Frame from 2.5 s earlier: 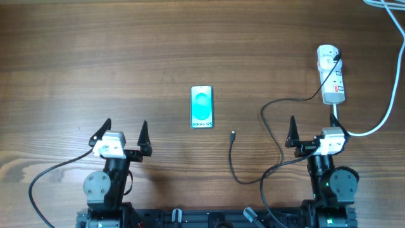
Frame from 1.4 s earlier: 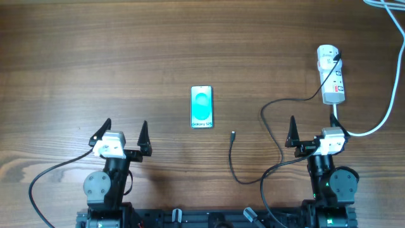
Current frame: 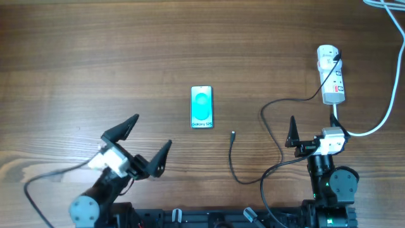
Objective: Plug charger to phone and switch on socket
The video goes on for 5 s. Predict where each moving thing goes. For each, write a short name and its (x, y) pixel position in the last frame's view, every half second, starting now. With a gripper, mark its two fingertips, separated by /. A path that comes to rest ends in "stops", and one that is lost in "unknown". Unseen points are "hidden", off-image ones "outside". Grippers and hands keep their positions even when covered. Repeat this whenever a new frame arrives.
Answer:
phone with turquoise screen: (202, 107) (202, 107) (202, 107) (202, 107) (202, 107) (202, 107) (202, 107) (201, 107) (203, 114) (211, 104) (213, 83)
robot's left gripper: (138, 114)/(169, 139) (164, 89)/(181, 93) (181, 90)/(215, 89) (185, 102)/(216, 100) (186, 106)/(215, 104) (187, 106)/(216, 105) (187, 109)/(215, 108) (191, 107)/(212, 107) (189, 117)/(210, 117) (230, 115)/(245, 101) (215, 89)/(219, 64)

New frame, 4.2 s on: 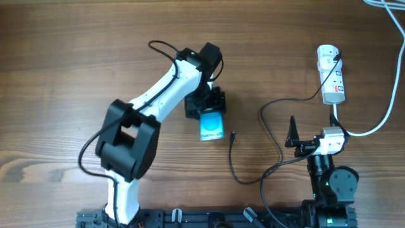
phone with turquoise screen: (210, 117) (212, 96) (211, 79) (204, 77) (204, 77) (204, 77) hidden hidden hidden hidden hidden
robot's left gripper: (201, 119)/(222, 116) (231, 102)/(239, 81) (209, 88)/(212, 62) (203, 86)/(205, 59) stops
robot's right gripper: (293, 117)/(329, 114) (293, 117)/(329, 114) (293, 117)/(329, 114) (288, 118)/(323, 114) (295, 127)/(317, 110) (274, 112)/(294, 105) (254, 126)/(284, 124) (188, 87)/(228, 83) (191, 75)/(221, 75) (193, 75)/(212, 75) (195, 74)/(212, 74)

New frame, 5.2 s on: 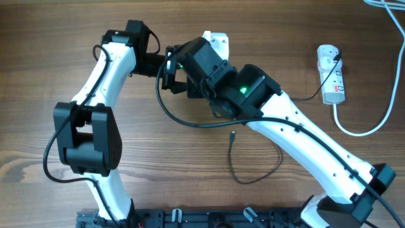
robot's left gripper: (202, 85)/(206, 59) (203, 85)/(206, 58) (203, 85)/(206, 58) (202, 87)/(206, 51) (202, 80)/(206, 56) (203, 75)/(205, 63) (203, 68)/(203, 68) (185, 78)/(185, 78) (171, 84)/(171, 84) (160, 87)/(161, 87) (160, 87)/(161, 87)
robot's right gripper: (196, 74)/(211, 74) (199, 71)/(210, 71) (201, 71)/(207, 71) (204, 71)/(205, 71) (208, 68)/(209, 70) (210, 68)/(211, 71) (210, 68)/(211, 76) (226, 70)/(261, 85) (226, 120)/(247, 126) (225, 138)/(242, 142) (226, 142)/(236, 144)

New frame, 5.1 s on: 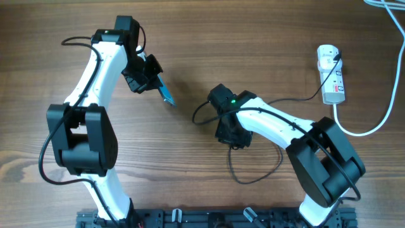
phone with turquoise screen: (163, 87) (168, 84) (174, 81) (196, 66) (215, 68) (219, 73) (219, 67) stops
black charger cable: (268, 128) (268, 128) (268, 128) (264, 125) (263, 122) (262, 119) (259, 117) stops
robot's left gripper: (160, 87)/(161, 87) (160, 87)/(161, 87) (163, 85)/(164, 85) (193, 61)/(193, 61) (217, 69)/(217, 69) (217, 72)/(217, 72) (217, 67)/(217, 67) stops
robot's right gripper: (227, 142)/(235, 145) (229, 143)/(233, 144) (231, 144)/(231, 144) (216, 133)/(217, 133) (217, 130)/(217, 130) (218, 122)/(218, 122) (210, 119)/(211, 119) (209, 118)/(210, 118) (212, 116)/(213, 116) stops

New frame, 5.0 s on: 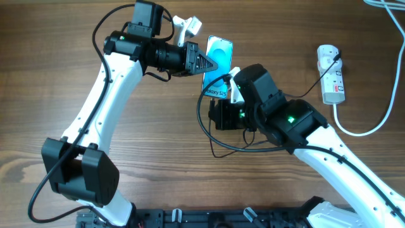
phone with turquoise screen: (217, 67) (218, 67) (218, 67) (219, 68) (219, 68) (219, 68) (219, 68) (218, 71) (217, 77) (215, 77) (201, 74)
robot's left gripper: (215, 67)/(215, 67) (215, 67)/(215, 67) (215, 67)/(215, 67) (216, 67)/(217, 67) (216, 67)/(217, 67) (219, 70)/(219, 70) (218, 70)/(218, 70) (216, 73)/(217, 73) (212, 79)/(213, 79) (215, 77)/(215, 77) (200, 76)/(200, 76)
robot's right gripper: (211, 114)/(211, 114) (212, 114)/(213, 114) (212, 114)/(213, 114) (212, 114)/(212, 114) (212, 114)/(213, 114) (214, 114)/(214, 114) (214, 111)/(214, 111) (210, 105)/(219, 105) (244, 103)/(274, 113) (256, 105)/(286, 119) (253, 107)/(282, 121)

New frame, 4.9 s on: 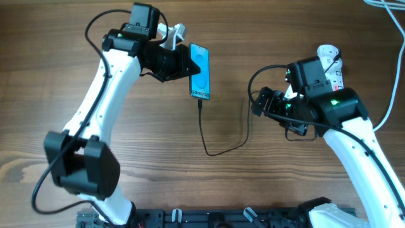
phone with turquoise screen: (199, 71) (209, 88) (206, 90) (203, 91) stops
robot's left gripper: (198, 72)/(198, 71) (208, 87)/(208, 87) (205, 89)/(207, 89) (202, 90)/(207, 89) (192, 93)/(204, 91) (164, 71)/(192, 62) (139, 55)/(171, 46) stops
robot's right gripper: (253, 107)/(283, 121) (252, 107)/(281, 120) (251, 105)/(280, 118) (252, 108)/(281, 121) (253, 112)/(283, 126) (262, 108)/(293, 121) (377, 64)/(404, 93) (357, 71)/(382, 91) (349, 70)/(371, 90) (340, 72)/(361, 91) (351, 80)/(373, 103)

